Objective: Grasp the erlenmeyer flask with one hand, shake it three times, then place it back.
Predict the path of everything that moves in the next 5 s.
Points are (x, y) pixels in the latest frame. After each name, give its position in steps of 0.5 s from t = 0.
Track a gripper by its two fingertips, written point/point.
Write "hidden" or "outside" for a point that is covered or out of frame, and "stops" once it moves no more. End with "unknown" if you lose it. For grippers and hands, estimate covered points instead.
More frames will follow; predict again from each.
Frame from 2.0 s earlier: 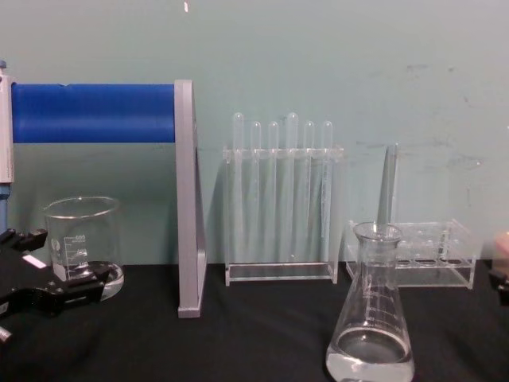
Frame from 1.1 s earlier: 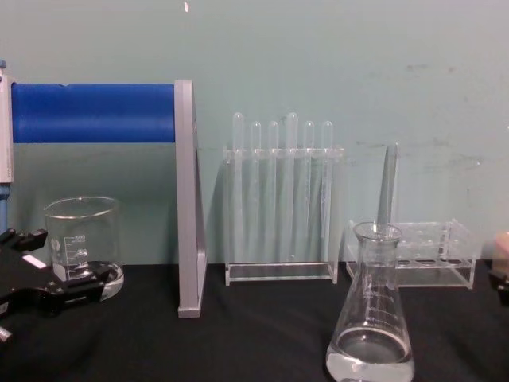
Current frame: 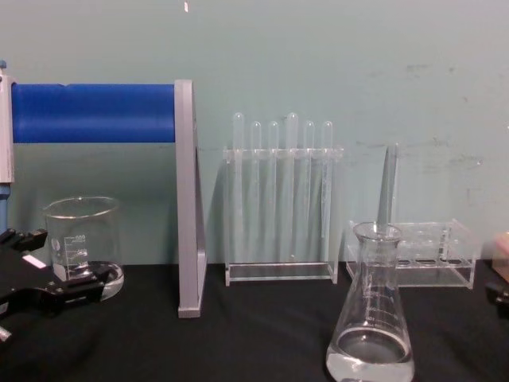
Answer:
glass erlenmeyer flask: (371, 309) (371, 309) (371, 309) (371, 309) (371, 309) (371, 309) (371, 309) (371, 309) (372, 306) (375, 290) (361, 283)
robot's right gripper: (494, 287)/outside (465, 303)/outside (418, 293)/(473, 264) (377, 281)/(431, 258) (348, 272)/(401, 249) (335, 264)/(388, 242) (337, 260)/(391, 239) (337, 261)/(390, 240) (347, 255)/(378, 244) (353, 248)/(377, 239) (364, 199)/(389, 191)

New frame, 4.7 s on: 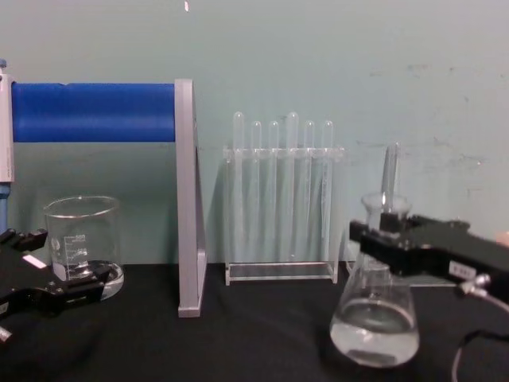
glass erlenmeyer flask: (376, 283) (351, 283) (326, 282) (300, 286) (271, 306) (317, 275) (378, 246) (409, 235) (402, 237) (353, 257) (326, 268)
robot's right gripper: (356, 227)/(381, 218) (364, 198)/(390, 190) (336, 205)/(363, 197) (276, 219)/(303, 208) (243, 236)/(272, 222) (290, 214)/(316, 204) (365, 186)/(391, 180) (396, 179)/(422, 174) (396, 179)/(422, 173) (339, 191)/(365, 184) (274, 220)/(301, 208)

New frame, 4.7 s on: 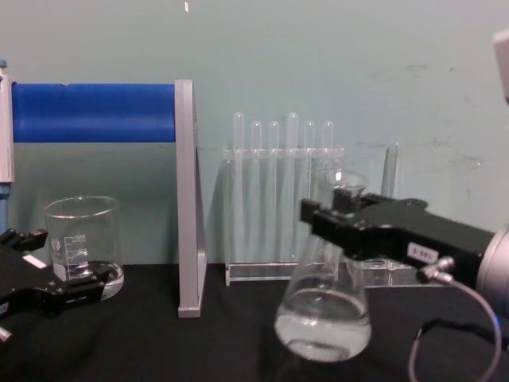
glass erlenmeyer flask: (326, 268) (325, 268) (325, 268) (352, 251) (402, 227) (412, 223) (374, 232) (315, 258) (279, 290) (287, 287) (346, 255)
robot's right gripper: (309, 203)/(336, 194) (258, 227)/(286, 215) (258, 226)/(285, 213) (329, 192)/(355, 183) (384, 171)/(410, 165) (398, 167)/(424, 161) (357, 174)/(383, 167) (296, 192)/(323, 183) (253, 219)/(282, 206) (262, 219)/(289, 205) (326, 194)/(353, 185)

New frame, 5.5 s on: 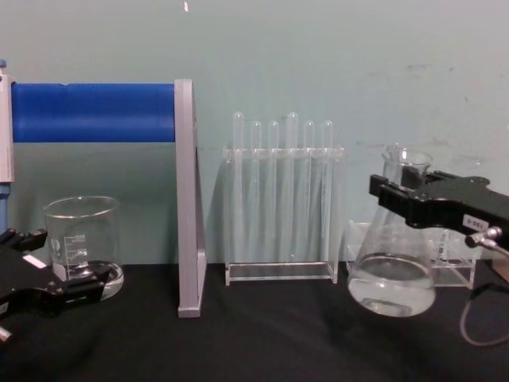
glass erlenmeyer flask: (394, 236) (408, 235) (385, 244) (359, 253) (350, 265) (343, 279) (337, 293) (335, 300) (333, 306) stops
robot's right gripper: (377, 179)/(404, 172) (394, 180)/(420, 173) (368, 187)/(394, 180) (337, 195)/(363, 186) (333, 201)/(359, 193) (321, 222)/(347, 213) (314, 237)/(340, 228) (311, 244)/(336, 234) (310, 253)/(335, 243) (311, 254)/(336, 244) (300, 258)/(346, 240)

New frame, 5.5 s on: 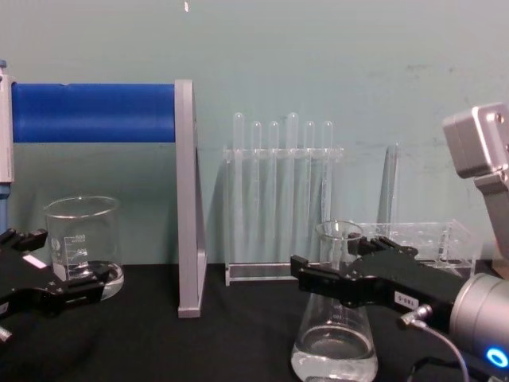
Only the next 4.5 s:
robot's right gripper: (295, 261)/(351, 238) (316, 270)/(370, 245) (370, 288)/(424, 259) (425, 237)/(484, 216) (423, 238)/(484, 208) (420, 244)/(480, 213) stops

